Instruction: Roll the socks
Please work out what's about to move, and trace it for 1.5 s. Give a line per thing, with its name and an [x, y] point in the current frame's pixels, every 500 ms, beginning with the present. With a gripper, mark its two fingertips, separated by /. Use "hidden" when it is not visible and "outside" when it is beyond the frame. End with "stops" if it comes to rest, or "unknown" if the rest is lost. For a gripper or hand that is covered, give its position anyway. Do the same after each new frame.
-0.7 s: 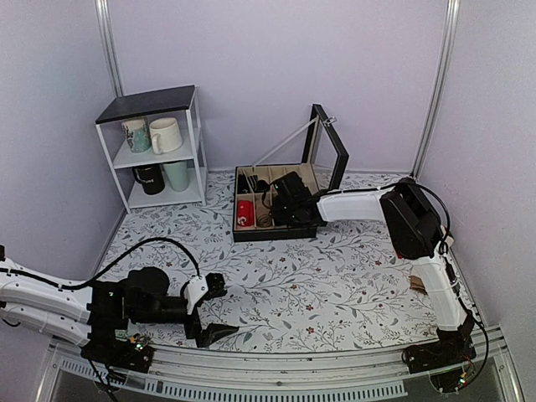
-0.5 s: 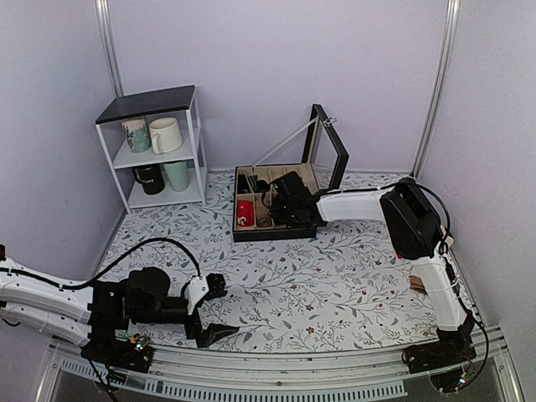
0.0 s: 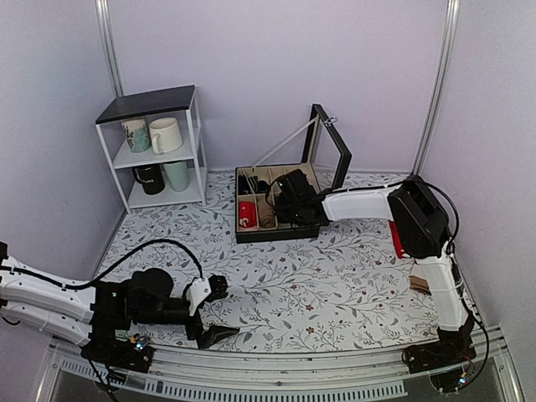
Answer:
robot's left gripper: [226, 295]/[238, 331] [226, 295]/[238, 330] [224, 292]/[237, 326] [210, 277]/[231, 304]
robot's right gripper: [279, 205]/[290, 209] [279, 190]/[295, 197] [281, 202]/[295, 206] [286, 229]/[315, 229]

